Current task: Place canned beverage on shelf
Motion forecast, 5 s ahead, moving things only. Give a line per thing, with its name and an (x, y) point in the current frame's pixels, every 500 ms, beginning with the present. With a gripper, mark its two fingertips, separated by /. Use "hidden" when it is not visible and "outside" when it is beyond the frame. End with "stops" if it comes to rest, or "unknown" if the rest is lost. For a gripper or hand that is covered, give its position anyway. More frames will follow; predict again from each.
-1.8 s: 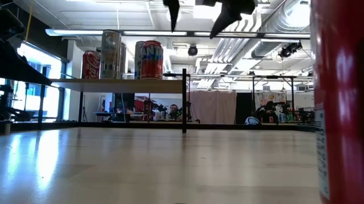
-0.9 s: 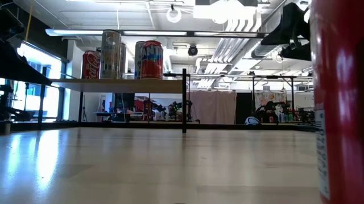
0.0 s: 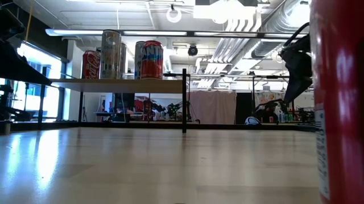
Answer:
robot's left gripper: (53, 82)/(50, 81) (53, 82)/(50, 81) (53, 82)/(50, 81) (54, 83)/(55, 82) (57, 85)/(65, 85) (57, 85)/(68, 86) (57, 85)/(70, 87) (57, 86)/(70, 87) (57, 86)/(70, 87) (57, 86)/(70, 87) (56, 88)/(72, 84)
robot's right gripper: (283, 111)/(315, 117) (272, 96)/(303, 107) (259, 31)/(277, 33) (291, 48)/(305, 62) (284, 39)/(292, 65) (265, 21)/(268, 42) (250, 37)/(254, 52) (244, 50)/(247, 62) (243, 48)/(248, 67) (243, 50)/(249, 70) (243, 50)/(249, 71)

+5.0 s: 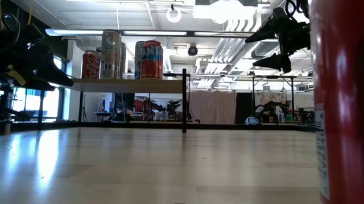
robot's left gripper: (56, 88)/(72, 84) (74, 81)/(87, 72) (95, 61)/(112, 47) (130, 53)/(149, 40) (153, 45)/(176, 35) (157, 48)/(180, 39) (152, 55)/(175, 35) (137, 48)/(163, 32) (136, 47)/(163, 39) (138, 59)/(164, 56) (140, 66)/(165, 63)

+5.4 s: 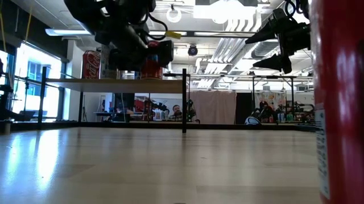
orange Fanta can: (152, 61) (152, 61) (152, 61) (155, 60) (170, 60) (175, 59) (172, 61) (171, 64) stops
robot's left gripper: (141, 70)/(165, 67) (142, 71)/(165, 67) (143, 70)/(164, 68) (149, 70)/(164, 68) (163, 67)/(179, 67) (167, 65)/(183, 65) (163, 68)/(179, 68) (162, 74)/(177, 73) (162, 75)/(176, 74) stops

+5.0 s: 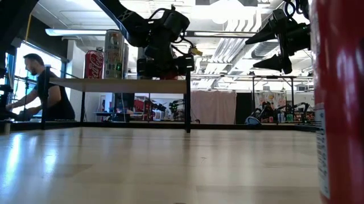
robot's left gripper: (160, 76)/(176, 74) (161, 76)/(178, 74) (160, 76)/(179, 74) (158, 73)/(181, 71) (156, 57)/(182, 57) (164, 32)/(198, 24) outside outside outside outside outside
robot's right gripper: (244, 52)/(249, 72) (244, 52)/(249, 72) (244, 52)/(249, 72) (244, 52)/(249, 72) (244, 52)/(249, 72) (244, 52)/(249, 72) (244, 52)/(249, 72) (244, 52)/(249, 72) (244, 52)/(249, 72) (243, 51)/(249, 71) (244, 26)/(242, 54)

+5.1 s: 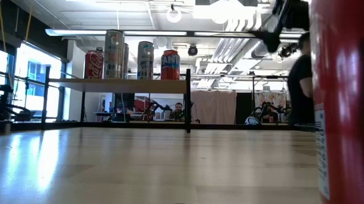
red and black Coca-Cola can: (344, 99) (344, 99) (344, 99) (344, 99) (344, 99) (344, 99) (344, 99) (345, 98) (351, 92) (356, 87) (351, 82)
robot's right gripper: (249, 7)/(240, 39) outside outside outside outside outside outside outside/(328, 37) outside outside/(332, 25) outside/(315, 45)

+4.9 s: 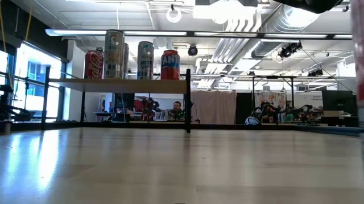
red and black Coca-Cola can: (361, 82) (311, 83) (262, 84) (213, 86) (189, 97) (191, 102) (195, 104) stops
robot's right gripper: outside/(318, 39) outside/(288, 54) outside/(233, 71) (213, 54)/(200, 88) (185, 81)/(185, 98) (185, 79)/(188, 95) (194, 31)/(195, 53) (235, 57)/(209, 58) (212, 62)/(183, 57) (214, 83)/(179, 78) (219, 100)/(179, 97)

